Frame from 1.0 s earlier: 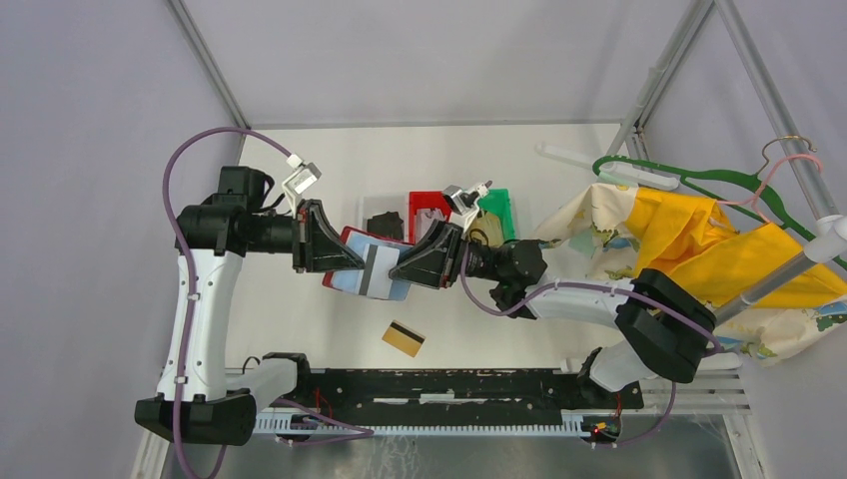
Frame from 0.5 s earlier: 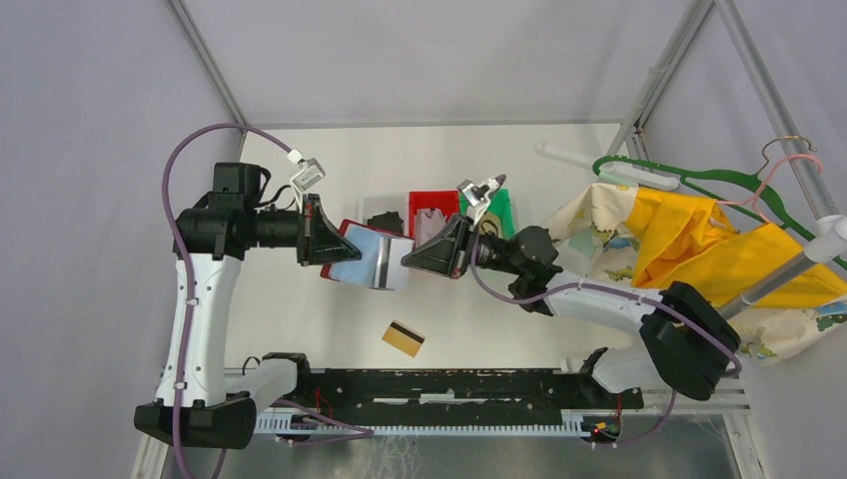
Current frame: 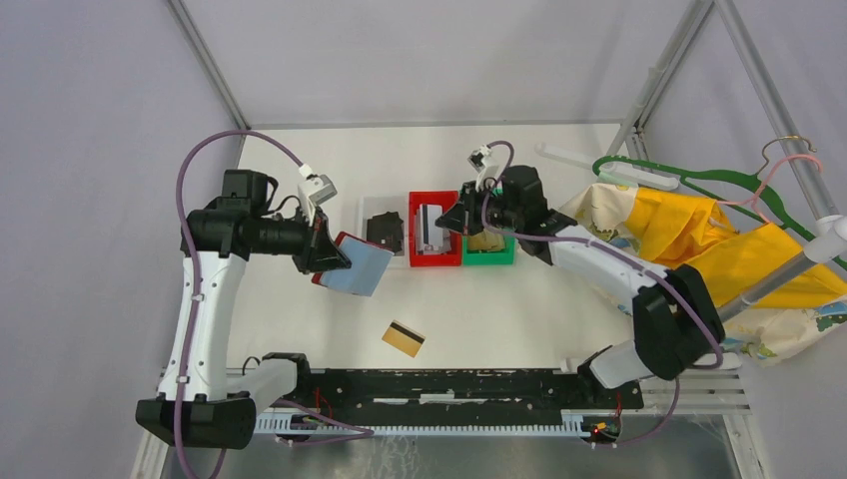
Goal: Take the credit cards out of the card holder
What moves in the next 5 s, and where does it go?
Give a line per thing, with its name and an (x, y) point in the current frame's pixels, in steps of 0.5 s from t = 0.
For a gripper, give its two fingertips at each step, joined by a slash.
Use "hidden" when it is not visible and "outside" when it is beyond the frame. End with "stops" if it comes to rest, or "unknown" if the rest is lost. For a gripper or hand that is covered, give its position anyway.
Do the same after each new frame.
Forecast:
red card holder: (352, 265) (338, 288) (327, 296) (334, 290) stops
yellow and patterned garment: (708, 267) (708, 267) (708, 267) (709, 267) (714, 267) (723, 272) (729, 283) stops
pink hanger: (772, 208) (772, 208) (772, 208) (772, 208) (772, 208) (778, 211) (784, 217) (788, 223) stops
robot's left gripper: (350, 262)/(350, 263) (339, 286)/(339, 286) (316, 276)/(316, 276) (334, 279)/(346, 293) (308, 236)/(337, 254) (270, 237)/(302, 237) (289, 240)/(318, 235) (294, 228)/(322, 225) stops
robot's right gripper: (437, 222)/(437, 222) (436, 220)/(436, 220) (435, 204)/(465, 195) (461, 233)/(493, 224) (491, 233)/(526, 229) (556, 251)/(594, 257) (592, 246)/(630, 259) (591, 240)/(630, 252) (578, 228)/(618, 233) stops

